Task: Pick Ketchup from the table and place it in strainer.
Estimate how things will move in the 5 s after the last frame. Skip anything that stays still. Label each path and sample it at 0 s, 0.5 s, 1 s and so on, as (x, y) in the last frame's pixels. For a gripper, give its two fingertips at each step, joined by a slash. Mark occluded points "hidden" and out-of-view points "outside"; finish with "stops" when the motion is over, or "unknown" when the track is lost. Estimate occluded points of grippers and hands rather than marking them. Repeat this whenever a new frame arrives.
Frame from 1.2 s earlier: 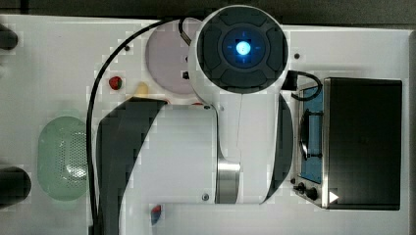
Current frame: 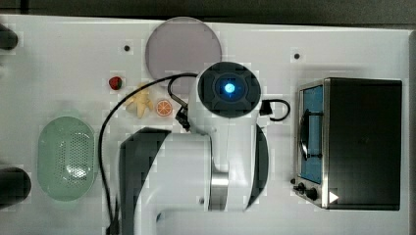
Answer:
red ketchup bottle: hidden hidden hidden (200, 134) (198, 133) hidden hidden hidden (107, 145) (57, 157) (60, 155)
gripper: (224, 145)/(192, 125) (225, 131)/(193, 128) (217, 122)/(187, 125) (215, 135)/(189, 139) (211, 131)/(192, 135) (213, 137)/(193, 140) (218, 129)/(194, 132) (176, 121)/(147, 122) (111, 153)/(85, 154) (64, 161)/(38, 161) (66, 161)/(40, 158)

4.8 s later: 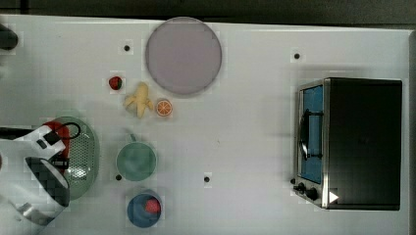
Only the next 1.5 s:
gripper: (61, 162)/(36, 160) (79, 160)/(47, 156) (83, 151)/(49, 146) (141, 131)/(106, 113)

